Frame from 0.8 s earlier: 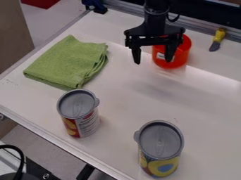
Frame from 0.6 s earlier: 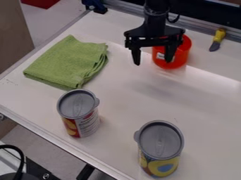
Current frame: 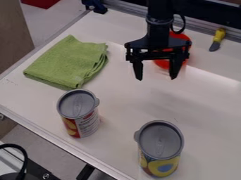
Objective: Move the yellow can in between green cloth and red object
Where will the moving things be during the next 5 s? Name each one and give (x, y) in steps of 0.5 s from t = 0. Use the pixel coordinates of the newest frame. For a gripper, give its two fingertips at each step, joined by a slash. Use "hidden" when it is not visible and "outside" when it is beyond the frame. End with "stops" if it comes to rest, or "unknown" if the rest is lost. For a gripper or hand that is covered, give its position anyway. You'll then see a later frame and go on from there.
yellow can: (160, 149) (160, 149) (160, 149) (160, 149) (161, 148) (160, 133) (155, 112) (143, 96) (135, 81) (133, 70) (128, 62)
black robot gripper: (140, 80)/(173, 79) (143, 103)/(182, 105) (145, 137)/(189, 142) (145, 165)/(193, 173) (143, 170)/(187, 177) (142, 152)/(183, 155) (139, 126)/(175, 125) (127, 109)/(161, 109) (118, 92)/(150, 94) (117, 77)/(148, 79) (113, 70)/(142, 71)

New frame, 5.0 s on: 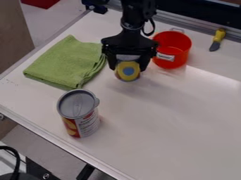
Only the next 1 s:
yellow can: (128, 62) (129, 57) (130, 51)
black robot gripper: (113, 70)/(142, 71) (114, 63)/(143, 64) (116, 57)/(144, 57)

